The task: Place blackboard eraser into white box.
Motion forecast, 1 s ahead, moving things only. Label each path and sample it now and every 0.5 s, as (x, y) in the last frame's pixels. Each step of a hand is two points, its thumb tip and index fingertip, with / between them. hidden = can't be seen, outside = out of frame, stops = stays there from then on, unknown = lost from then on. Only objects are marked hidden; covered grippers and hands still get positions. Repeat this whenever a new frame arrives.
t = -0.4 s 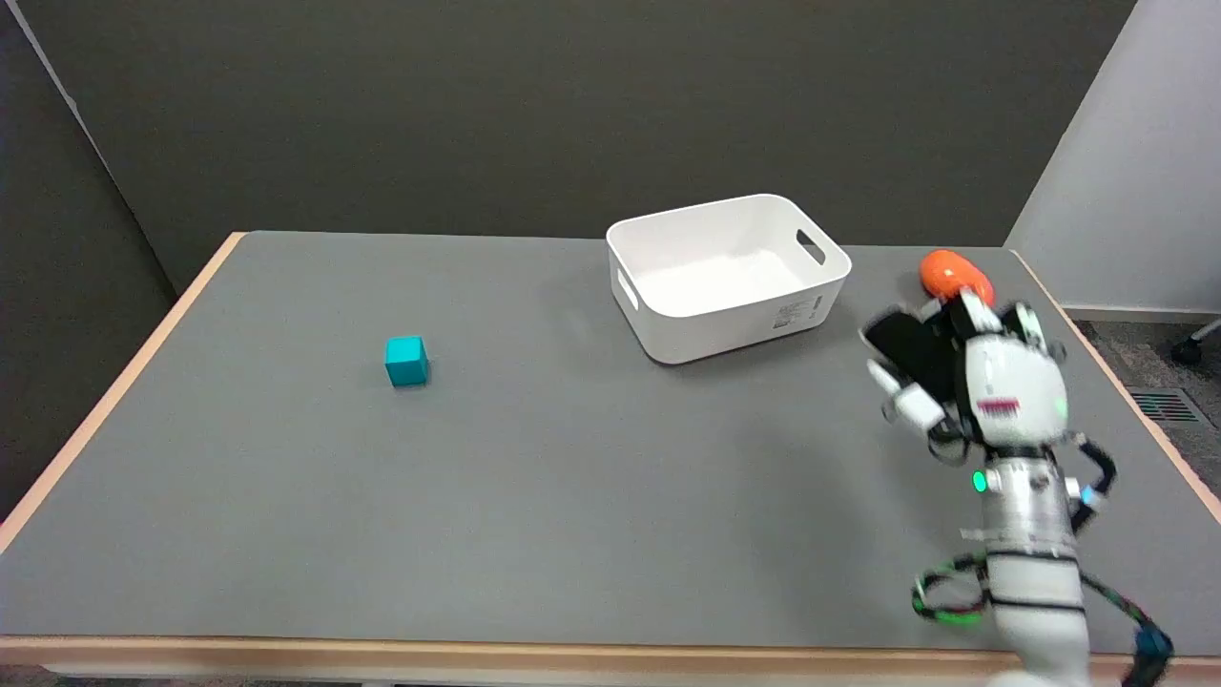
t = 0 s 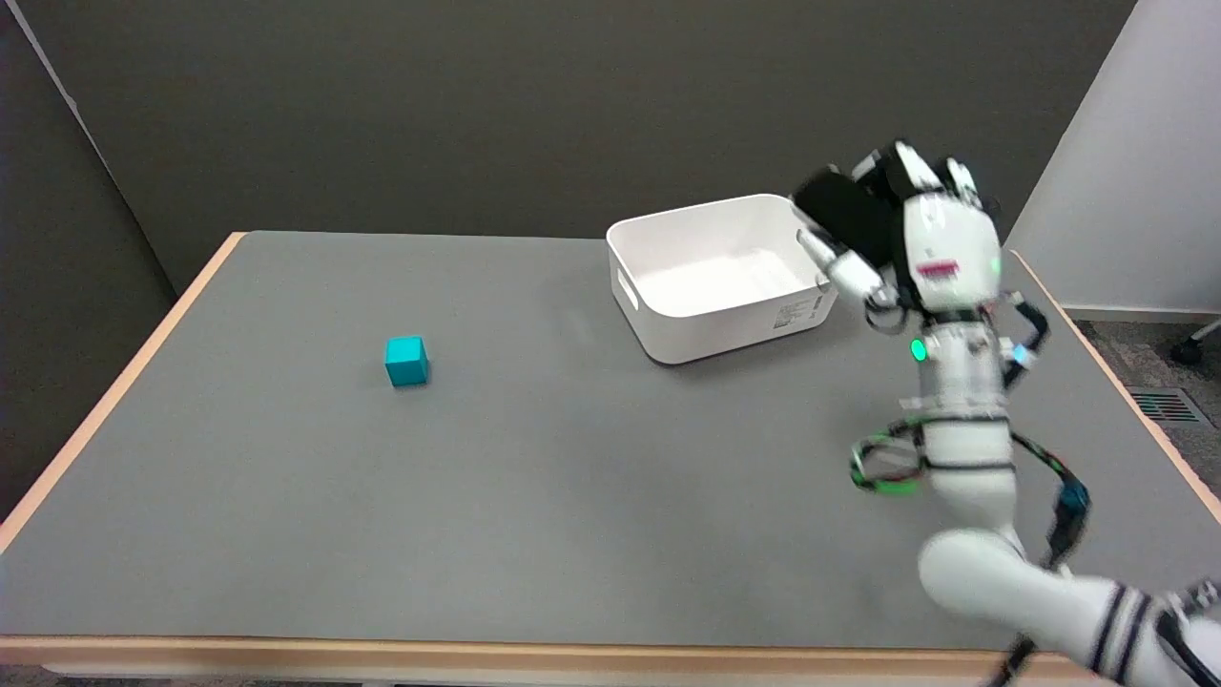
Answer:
blackboard eraser: (853, 216) (767, 183) (715, 302)
five-fingered robot hand: (801, 235)/(858, 170) (731, 200)/(773, 151) (693, 221)/(757, 147)

